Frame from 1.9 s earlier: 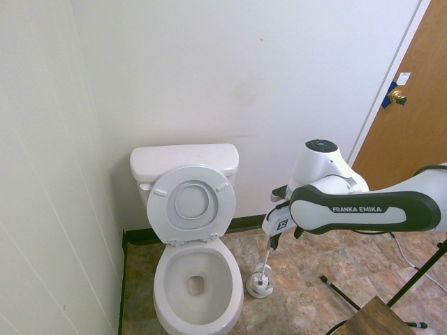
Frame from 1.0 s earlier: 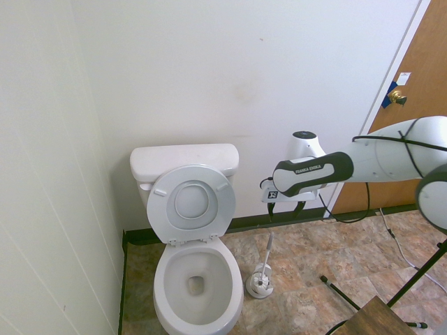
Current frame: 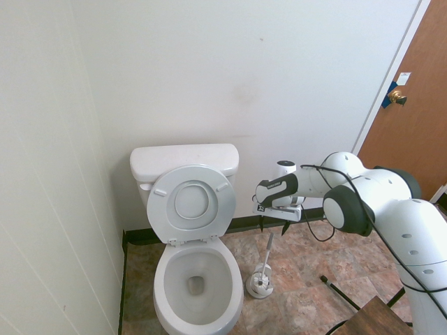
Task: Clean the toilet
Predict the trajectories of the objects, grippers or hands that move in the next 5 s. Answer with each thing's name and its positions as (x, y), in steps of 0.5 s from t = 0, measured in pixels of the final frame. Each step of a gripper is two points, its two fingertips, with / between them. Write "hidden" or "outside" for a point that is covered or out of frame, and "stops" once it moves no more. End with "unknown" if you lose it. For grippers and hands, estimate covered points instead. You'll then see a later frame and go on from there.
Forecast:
white toilet brush: (265, 262) (265, 262) (265, 262) (265, 262) (266, 262) (267, 262) (272, 263) (285, 256) (287, 239) (266, 228) (245, 233)
robot gripper: (262, 232)/(282, 235) (259, 241)/(277, 244) (261, 239)/(279, 244) (262, 241)/(275, 244) (266, 243)/(275, 246) (269, 245)/(274, 247) (276, 249)/(281, 250) (288, 242)/(293, 242) (292, 219)/(298, 220) (271, 207)/(278, 208) (248, 212)/(255, 213)

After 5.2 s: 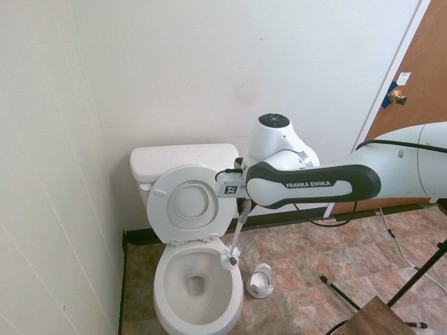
white toilet brush: (237, 234) (210, 243) (189, 253) (187, 255) (185, 260) (183, 265) (186, 272) (194, 281) (201, 290) (203, 279) (204, 266)
robot gripper: (240, 214)/(247, 214) (209, 223)/(215, 224) (184, 235)/(191, 236) (182, 238)/(189, 238) (178, 245)/(185, 245) (173, 254)/(180, 253) (178, 265)/(184, 265) (190, 279)/(197, 281) (203, 293)/(210, 296) (204, 275)/(211, 278) (203, 253)/(210, 255)

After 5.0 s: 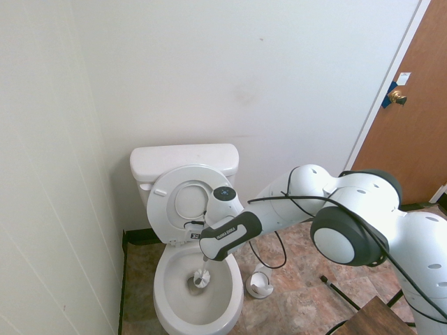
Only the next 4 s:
white toilet brush: (204, 266) (186, 268) (192, 260) (222, 255) (253, 250) (272, 249) (269, 256) (267, 262) (263, 265)
robot gripper: (203, 253)/(210, 255) (181, 255)/(188, 256) (189, 244)/(196, 245) (222, 235)/(229, 237) (255, 227)/(262, 229) (275, 225)/(282, 227) (271, 234)/(277, 236) (268, 240)/(273, 242) (264, 244)/(270, 246)

